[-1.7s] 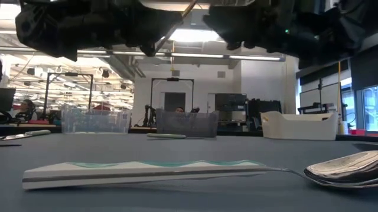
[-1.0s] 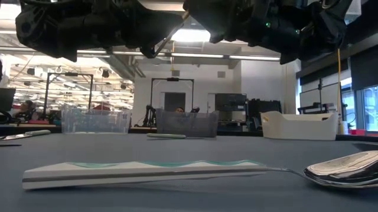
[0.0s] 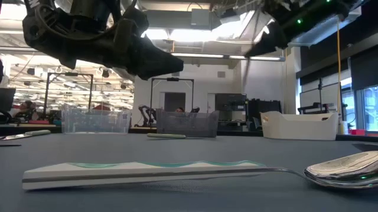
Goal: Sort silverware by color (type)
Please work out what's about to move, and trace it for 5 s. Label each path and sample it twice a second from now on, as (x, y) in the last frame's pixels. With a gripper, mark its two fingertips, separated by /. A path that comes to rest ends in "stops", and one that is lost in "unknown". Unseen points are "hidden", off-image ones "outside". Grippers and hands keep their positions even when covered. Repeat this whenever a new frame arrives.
utensil with tan handle: (250, 54) (293, 91) hidden hidden hidden hidden hidden hidden hidden hidden hidden
green-handled knife: (174, 136) (174, 136) (174, 136) (174, 136) (174, 136) (178, 136) (182, 137) (186, 122) (191, 96) (190, 96) (187, 102)
robot's left gripper: (183, 68)/(183, 65) (183, 71)/(183, 68) (183, 71)/(183, 68) (182, 74)/(182, 71) (170, 106)/(173, 106) (165, 124)/(168, 124) (168, 141)/(172, 142) (172, 138)/(173, 138) (179, 97)/(180, 97) (172, 80)/(173, 80) (175, 91)/(176, 91)
robot's right gripper: (246, 57)/(246, 57) (289, 87)/(289, 87) (301, 107)/(302, 107) (296, 109)/(299, 107) (240, 63)/(242, 66) (233, 56)/(233, 57) (233, 57)/(233, 58) stops

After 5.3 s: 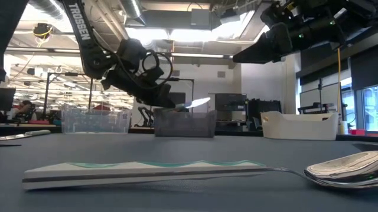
green-handled knife: (185, 105) (184, 122) stops
green-handled knife: (9, 145) (9, 145) (9, 145) (9, 145) (9, 145) (9, 145) (9, 145) (13, 135) (45, 92) (104, 67) (151, 69)
robot's left gripper: (174, 105)/(175, 105) (165, 81)/(168, 81) (131, 64)/(131, 61) outside outside outside outside outside outside (111, 66)/(111, 66) (164, 60)/(165, 60)
robot's right gripper: (234, 59)/(234, 60) (234, 59)/(234, 61) (236, 34)/(232, 39) (240, 27)/(234, 33) (238, 30)/(233, 35) (239, 32)/(234, 38) (239, 32)/(234, 38) (238, 33)/(233, 39) (250, 35)/(242, 42) (254, 49)/(248, 56) (254, 70)/(249, 75)

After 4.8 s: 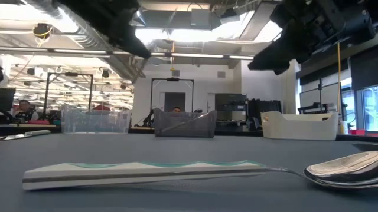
green-handled knife: (144, 62) (163, 78) (177, 96) (181, 117) (183, 126) stops
robot's left gripper: (150, 56)/(151, 56) (174, 71)/(175, 71) (170, 102)/(172, 102) (168, 104)/(172, 105) (158, 77)/(162, 76) (103, 93)/(107, 92) (58, 102)/(66, 104) (41, 111)/(48, 117) (29, 133)/(37, 137) (32, 135)/(37, 138) (37, 136)/(39, 137)
robot's right gripper: (254, 61)/(250, 67) (252, 71)/(247, 77) (251, 72)/(246, 77) (251, 72)/(246, 77) (250, 72)/(246, 77) (245, 70)/(242, 73) (243, 67)/(240, 70) (242, 65)/(239, 68) stops

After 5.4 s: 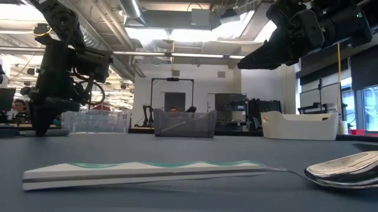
green-handled knife: (32, 133) (45, 124) (77, 109) (136, 87) (167, 79) (179, 87) (185, 115) (190, 120) stops
white-handled spoon: (366, 147) (366, 147) (366, 147) (366, 147) (366, 147) (366, 147) (366, 147) (366, 147) (366, 147) (366, 147) (361, 136)
robot's left gripper: (39, 135)/(40, 136) (47, 131)/(47, 132) (112, 100)/(113, 100) (162, 72)/(162, 72) (180, 53)/(181, 53) (188, 67)/(189, 68) (183, 85)/(185, 86) (188, 47)/(190, 47) (171, 7)/outside outside (180, 18)/outside
robot's right gripper: (241, 63)/(239, 66) (241, 63)/(239, 66) (241, 63)/(239, 66) (241, 62)/(238, 65) (241, 63)/(239, 67) (251, 85)/(250, 88) (253, 97)/(251, 100) (259, 84)/(255, 88) (376, 71)/(354, 81) outside outside

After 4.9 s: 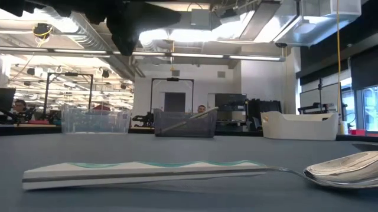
white-handled spoon: (366, 147) (341, 94) (316, 40) (251, 32) (215, 34) (203, 35) (195, 35) (155, 58) (114, 82) (101, 96) (95, 115)
robot's left gripper: (180, 16)/outside (183, 21)/(182, 4) (180, 36)/(185, 25) (189, 35)/(194, 27) (204, 17)/(207, 10) (207, 12)/(210, 7) (202, 14)/(203, 12) (149, 58)/(150, 57) (116, 84)/(117, 85) (104, 96)/(105, 96) (91, 107)/(93, 109)
robot's right gripper: outside outside (316, 50)/(314, 50) (239, 25)/(239, 26) (207, 35)/(207, 35) (200, 27)/(200, 27) (201, 18)/(201, 23) (239, 30)/(234, 33) (232, 46)/(232, 44) (228, 66)/(229, 63) (226, 66)/(227, 64)

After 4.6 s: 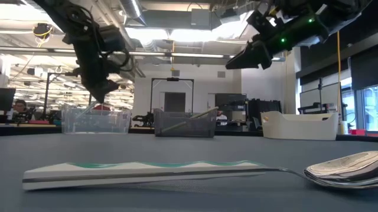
white-handled spoon: (98, 101) (94, 120) (94, 127) stops
robot's left gripper: (101, 100)/(102, 101) (91, 105)/(94, 107) (132, 78)/(134, 75) (81, 68)/(80, 59) outside outside outside outside outside outside (108, 58)/(107, 58)
robot's right gripper: (227, 66)/(228, 64) (226, 66)/(227, 64) (224, 61)/(224, 60) (228, 46)/(224, 47) (234, 46)/(230, 46) (238, 55)/(233, 56) (239, 55)/(234, 56) (239, 55)/(234, 57) (241, 57)/(235, 58) (239, 56)/(234, 56) (232, 57)/(229, 54)

